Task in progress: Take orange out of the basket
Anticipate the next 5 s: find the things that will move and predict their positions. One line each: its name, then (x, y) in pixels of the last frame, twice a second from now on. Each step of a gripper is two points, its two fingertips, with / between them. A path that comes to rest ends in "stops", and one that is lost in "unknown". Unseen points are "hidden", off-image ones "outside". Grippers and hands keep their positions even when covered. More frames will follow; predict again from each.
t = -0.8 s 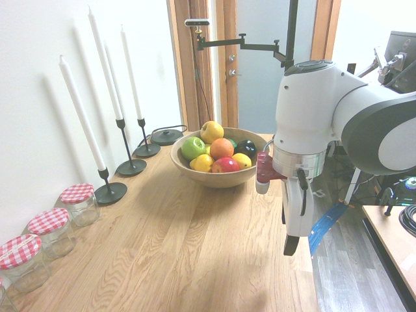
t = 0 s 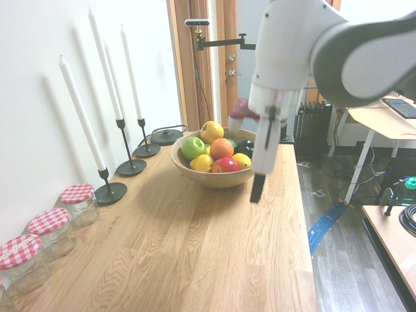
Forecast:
orange: (222, 150) (222, 150) (222, 150) (222, 150) (222, 150) (222, 149) (211, 134) (199, 125) (189, 141) (193, 166) (198, 190)
gripper: (257, 175)/(254, 197) (239, 136)/(229, 147) (234, 132)/(223, 142) (234, 140)/(222, 150) (224, 143)/(213, 152) (223, 144)/(212, 153) (218, 139)/(210, 145) (196, 116)/(187, 122) (189, 135)/(181, 147) (209, 179)/(203, 195) (203, 198)/(197, 214)

